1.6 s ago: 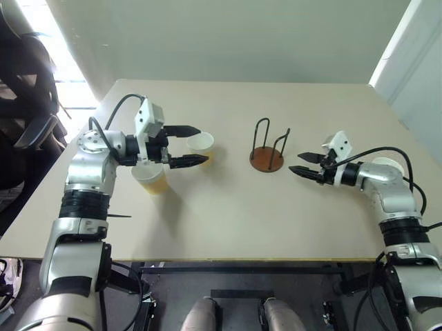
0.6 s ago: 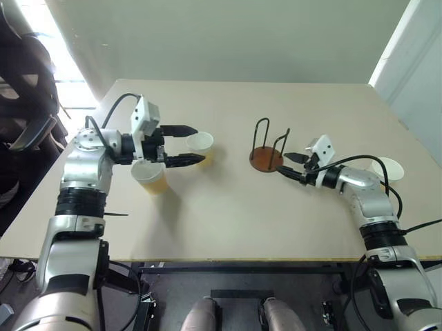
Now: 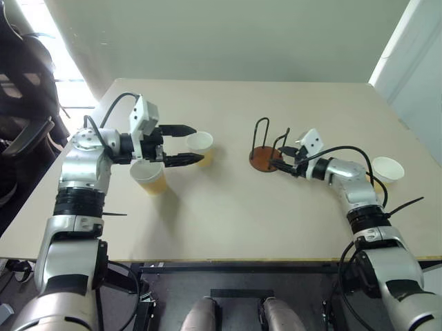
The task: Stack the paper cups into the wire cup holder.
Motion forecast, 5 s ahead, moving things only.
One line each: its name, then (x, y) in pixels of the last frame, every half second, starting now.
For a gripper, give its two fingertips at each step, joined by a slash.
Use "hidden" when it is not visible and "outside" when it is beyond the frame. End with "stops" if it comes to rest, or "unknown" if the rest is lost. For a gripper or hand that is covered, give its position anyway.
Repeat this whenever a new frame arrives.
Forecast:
wire cup holder with wooden base: (268, 149) (268, 149) (267, 151) (265, 164) (262, 177) (256, 185) (251, 184) stops
left gripper: (197, 131)/(204, 157) (198, 130)/(206, 156) (198, 130)/(207, 156) (199, 130)/(207, 156) (199, 131)/(207, 157) (199, 131)/(207, 157) (197, 143)/(201, 170) (193, 163)/(190, 192) (196, 161)/(193, 189) (201, 149)/(200, 177) (195, 125)/(193, 155)
right gripper: (277, 149)/(269, 161) (270, 148)/(263, 161) (264, 151)/(258, 164) (263, 166)/(259, 175) (262, 181)/(260, 186) (258, 189)/(257, 193) (254, 189)/(253, 192) (255, 188)/(255, 195) (263, 182)/(266, 194) (283, 168)/(285, 180) (288, 142)/(289, 157)

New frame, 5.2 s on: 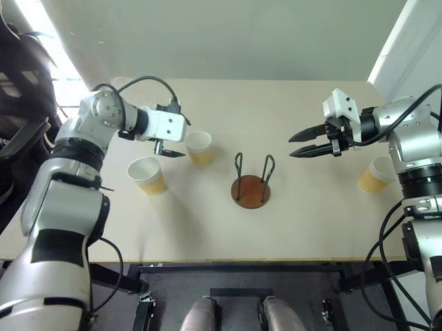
yellow and white paper cup: (199, 148) (199, 148) (199, 148) (199, 148) (202, 144) (215, 128) (241, 116) (260, 122) (262, 135) (256, 148) (258, 166)
left gripper: (191, 125)/(186, 155) (186, 126)/(180, 146) (190, 135)/(183, 154) (193, 143)/(186, 161) (196, 143)/(192, 151) (207, 130)/(204, 136) (230, 119)/(228, 126) (247, 123)/(245, 131) (248, 134)/(246, 142) (243, 143)/(239, 152) (246, 144)/(232, 159)
right gripper: (288, 141)/(289, 155) (288, 142)/(289, 156) (288, 142)/(290, 156) (289, 143)/(290, 157) (295, 144)/(296, 158) (304, 147)/(306, 162) (313, 149)/(315, 164) (318, 150)/(320, 165) (320, 151)/(323, 167) stops

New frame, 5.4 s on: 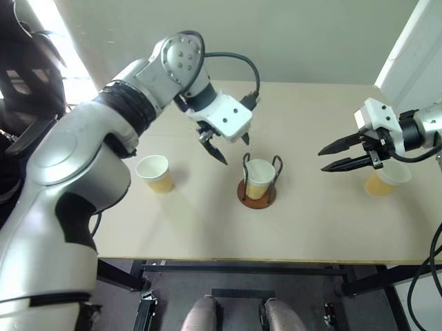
yellow and white paper cup: (388, 178) (388, 178) (388, 178) (388, 178) (388, 178) (388, 178) (388, 178) (387, 177) (386, 175) (367, 169) (337, 147)
left gripper: (249, 146)/(227, 165) (278, 103)/(261, 141) (298, 99)/(287, 138) (298, 105)/(288, 143) (296, 108)/(286, 145) (294, 108)/(285, 145) (292, 111)/(282, 148) (281, 127)/(269, 162) (270, 142)/(257, 176) (254, 142)/(243, 175) (245, 145)/(235, 176)
right gripper: (318, 154)/(320, 170) (326, 158)/(328, 172) (353, 160)/(355, 174) (370, 160)/(371, 174) (380, 164)/(382, 178) (389, 170)/(390, 183) (393, 174)/(394, 187) (390, 176)/(391, 187) (386, 178)/(387, 186) (371, 173)/(372, 180) (345, 153)/(344, 160)

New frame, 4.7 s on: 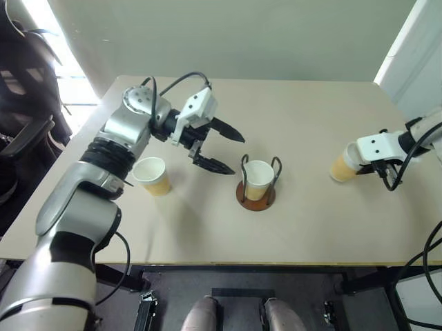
yellow and white paper cup: (350, 162) (328, 137) (298, 131) (286, 140) (275, 149) (270, 156) (270, 160) (261, 170) (258, 173) stops
left gripper: (245, 141)/(235, 173) (245, 147)/(235, 177) (229, 152)/(221, 180) (228, 153)/(220, 181) (227, 155)/(220, 182) (226, 155)/(219, 182) (230, 152)/(223, 180) (233, 151)/(226, 179) (230, 147)/(224, 175) (188, 139)/(181, 168) (161, 143)/(149, 173)
right gripper: (356, 167)/(356, 173) (337, 143)/(336, 151) (308, 138)/(306, 147) (297, 147)/(295, 156) (286, 156)/(285, 165) (281, 162)/(280, 170) (281, 166)/(280, 174) (269, 168)/(275, 180) (270, 138)/(274, 154) (283, 129)/(282, 144) (285, 134)/(285, 148)

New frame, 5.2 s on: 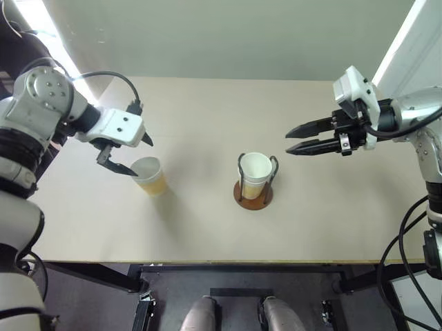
yellow and white paper cup: (148, 176) (148, 176) (148, 176) (148, 176) (149, 175) (162, 161) (200, 122) (225, 124) (250, 126) (257, 133) (259, 141)
left gripper: (153, 146)/(138, 176) (142, 157)/(126, 186) (143, 164)/(128, 190) (146, 171)/(135, 191) (147, 181)/(143, 190) (160, 167)/(157, 173) (199, 129)/(196, 136) (221, 131)/(219, 138) (243, 132)/(241, 140) (250, 139)/(248, 147) (251, 145)/(249, 154)
right gripper: (285, 137)/(285, 151) (282, 137)/(284, 152) (281, 138)/(283, 153) (281, 138)/(283, 153) (281, 138)/(283, 153) (290, 137)/(291, 152) (317, 139)/(319, 153) (326, 140)/(327, 154) (334, 141)/(335, 155) (337, 137)/(339, 150) (338, 137)/(339, 150)

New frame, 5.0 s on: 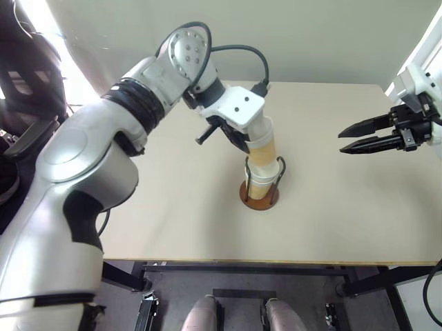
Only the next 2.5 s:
yellow and white paper cup: (259, 141) (261, 145) (264, 150) (262, 151) (264, 167) (259, 166)
left gripper: (251, 145)/(249, 154) (254, 149)/(252, 157) (258, 152)/(256, 161) (255, 152)/(251, 161) (263, 150)/(248, 168) (266, 47)/(269, 89)
right gripper: (338, 137)/(339, 150) (338, 139)/(339, 152) (338, 141)/(340, 155) (338, 141)/(340, 155) (338, 143)/(340, 157) (349, 120)/(345, 132)

